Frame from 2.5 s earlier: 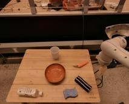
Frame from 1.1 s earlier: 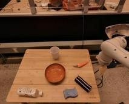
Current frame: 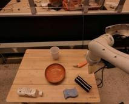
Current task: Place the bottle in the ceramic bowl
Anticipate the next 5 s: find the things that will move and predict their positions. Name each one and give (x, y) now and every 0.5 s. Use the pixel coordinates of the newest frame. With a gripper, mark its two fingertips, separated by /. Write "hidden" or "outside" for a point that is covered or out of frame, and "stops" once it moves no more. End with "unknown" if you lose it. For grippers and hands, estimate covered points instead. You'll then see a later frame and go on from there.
robot's right gripper: (89, 73)/(84, 58) (83, 73)/(77, 58) (81, 74)/(75, 59) (75, 75)/(67, 60) (69, 77)/(61, 62) (64, 79)/(56, 64) (61, 81)/(52, 66) (55, 84)/(47, 69) (50, 88)/(41, 74) (47, 92)/(38, 78) (45, 94)/(37, 80)

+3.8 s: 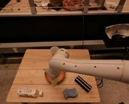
clear plastic bottle with white label: (30, 92) (30, 92) (30, 92) (30, 92) (30, 92) (30, 92) (30, 92) (29, 92) (26, 93) (25, 93) (30, 89)
robot's right gripper: (52, 87)/(43, 72) (49, 90)/(41, 75) (46, 93)/(37, 79) (45, 95)/(36, 81) (43, 96)/(35, 83) (42, 97)/(33, 84) (40, 97)/(32, 85) (40, 97)/(32, 85) (37, 94)/(34, 90) (36, 91)/(36, 90) (41, 86)/(40, 85)

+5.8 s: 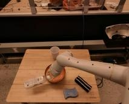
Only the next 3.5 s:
clear plastic bottle with white label: (37, 81) (42, 77) (47, 74) (49, 73) (50, 73) (50, 73) (51, 72) (51, 72)
robot's right gripper: (48, 79)/(47, 78) (53, 76)/(52, 75) (58, 73)/(57, 72) (59, 73)/(58, 72) (59, 73)/(58, 71) (60, 74)/(58, 70) (62, 76)/(58, 68) (62, 76)/(58, 66)

